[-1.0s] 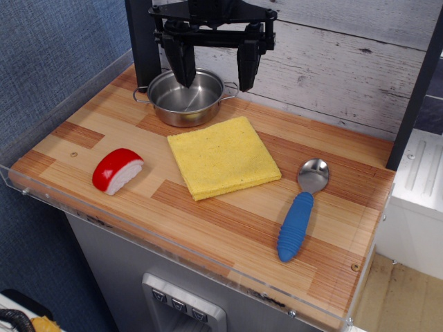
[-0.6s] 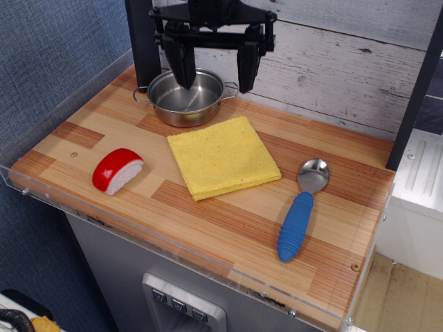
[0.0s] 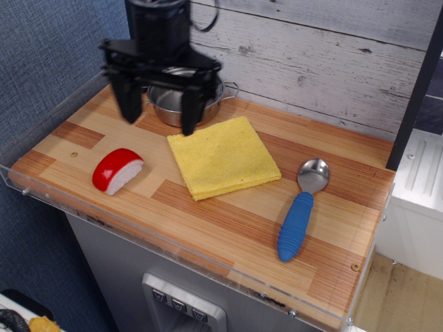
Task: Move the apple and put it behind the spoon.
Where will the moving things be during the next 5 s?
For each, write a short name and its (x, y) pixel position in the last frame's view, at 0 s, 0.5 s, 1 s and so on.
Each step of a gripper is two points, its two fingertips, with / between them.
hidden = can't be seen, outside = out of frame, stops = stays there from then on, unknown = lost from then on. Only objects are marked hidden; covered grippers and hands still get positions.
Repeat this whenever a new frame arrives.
red and white apple slice: (118, 171) (118, 171) (118, 171) (118, 171) (118, 171) (111, 168) (105, 170) (100, 142) (116, 110) (204, 97) (280, 96)
black robot gripper: (132, 122)/(188, 133) (90, 139)/(140, 154) (83, 147)/(125, 164) (93, 153)/(128, 172) (95, 163)/(129, 183) (95, 166)/(121, 182) (90, 170)/(116, 185) (84, 143)/(114, 156) (98, 113)/(133, 124) (185, 108)/(225, 108) (264, 112)/(300, 100)

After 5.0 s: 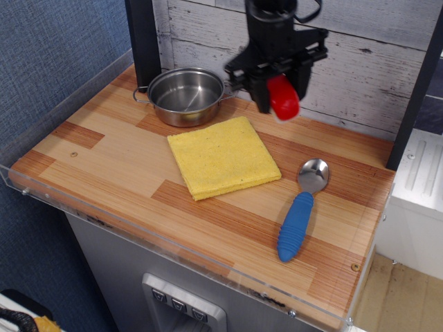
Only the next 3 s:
red and white apple slice: (280, 96) (304, 111) (311, 127) (306, 134) (301, 138) stops
black robot gripper: (264, 112)/(300, 100) (291, 127)/(320, 111) (300, 141)/(327, 125) (295, 148)/(322, 131) (287, 150)/(322, 127) (274, 117)/(315, 96) (251, 101)/(310, 93)

